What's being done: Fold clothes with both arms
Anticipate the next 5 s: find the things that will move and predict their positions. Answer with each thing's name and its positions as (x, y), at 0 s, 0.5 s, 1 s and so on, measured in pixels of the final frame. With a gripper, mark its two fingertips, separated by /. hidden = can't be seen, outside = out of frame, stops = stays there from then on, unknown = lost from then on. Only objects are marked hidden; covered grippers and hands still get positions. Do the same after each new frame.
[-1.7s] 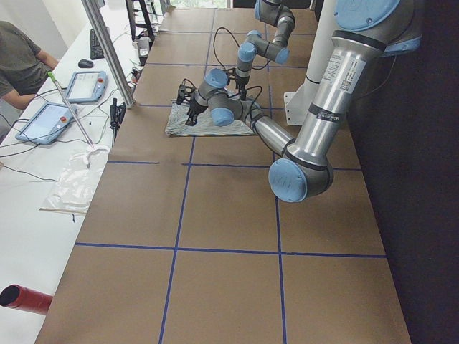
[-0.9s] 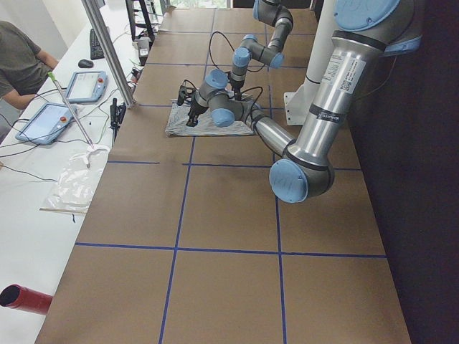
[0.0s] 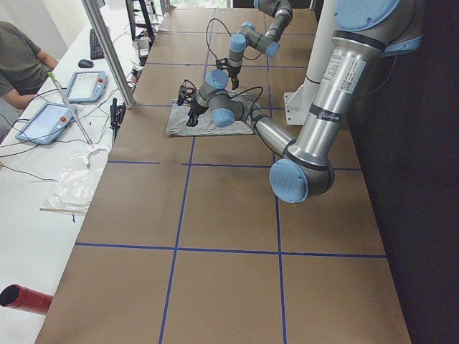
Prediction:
robot's right gripper: (234, 90)/(231, 78) (225, 94)/(223, 83) (214, 105)/(213, 94) (208, 100)/(207, 88) (207, 91)/(207, 80) (221, 94)/(224, 84) (238, 96)/(244, 90) (244, 99)/(251, 94) (244, 99)/(251, 95) (244, 100)/(250, 96) (246, 99)/(248, 98)

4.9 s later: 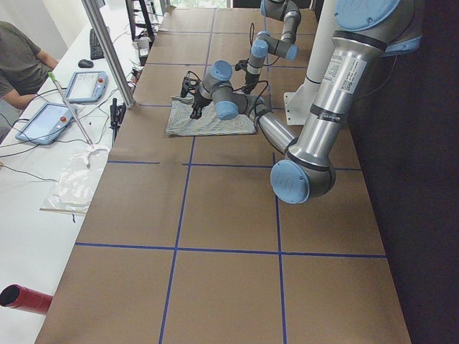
robot's left gripper: (192, 118)/(194, 109) (193, 117)/(195, 108) (222, 116)/(220, 105) (249, 128)/(245, 118) (258, 131)/(254, 121) (258, 132)/(255, 125) (258, 130)/(258, 129) (259, 124)/(259, 124) (259, 106)/(259, 106) (227, 103)/(227, 103) (211, 109)/(210, 109)
robot's right gripper: (246, 99)/(248, 97) (247, 96)/(247, 96) (248, 93)/(249, 93) (249, 92)/(249, 92) (249, 92)/(249, 92) (249, 92)/(249, 92) (249, 92)/(249, 92) (250, 90)/(250, 90) (255, 77)/(256, 76) (226, 73)/(226, 72) (204, 83)/(205, 83)

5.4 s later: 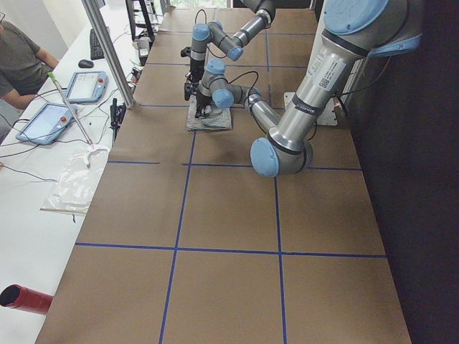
striped shirt: (210, 109) (205, 110) (201, 111) stops
robot's left gripper: (200, 117)/(200, 117) (174, 121)/(174, 120) (182, 118)/(183, 108) (198, 113)/(198, 113) (194, 115)/(194, 115) (176, 112)/(176, 112) (166, 104)/(166, 104) (174, 106)/(174, 106) (188, 110)/(188, 110) (191, 117)/(191, 117) (187, 120)/(187, 120)
robot's right gripper: (197, 88)/(197, 88) (180, 89)/(187, 86) (179, 83)/(190, 79) (183, 80)/(193, 76) (184, 80)/(194, 76) (186, 78)/(196, 74) (187, 79)/(198, 75) (191, 85)/(201, 81) stops

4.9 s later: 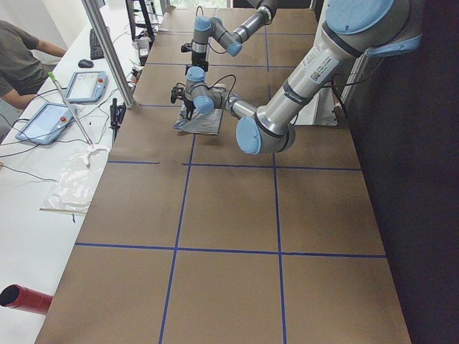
striped shirt: (201, 111) (201, 111) (201, 111) (201, 111) (200, 111) (199, 111) (190, 104) stops
robot's left gripper: (188, 120)/(188, 120) (175, 119)/(175, 119) (164, 117)/(164, 117) (161, 110)/(161, 110) (164, 112)/(165, 112) (166, 112)/(166, 112) (166, 113)/(166, 113) (168, 116)/(168, 116) (171, 128)/(171, 128) (160, 160)/(161, 159) (157, 200)/(164, 191)
robot's right gripper: (191, 85)/(202, 81) (192, 84)/(203, 81) (195, 85)/(205, 81) (200, 93)/(208, 90) (199, 101)/(200, 100) (195, 105)/(195, 105) (178, 95)/(178, 95) (169, 77)/(169, 77) (178, 53)/(181, 52) (192, 31)/(197, 27) (216, 19)/(217, 14)

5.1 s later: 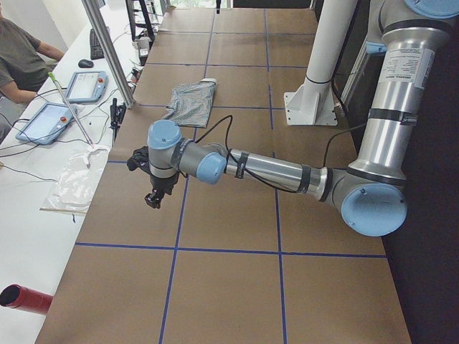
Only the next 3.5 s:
robot's left gripper: (157, 204)/(166, 194) (170, 219)/(183, 199) (186, 229)/(192, 204) (196, 225)/(200, 200) (199, 230)/(202, 206) (208, 231)/(209, 206) (212, 237)/(214, 213) (214, 242)/(216, 217)

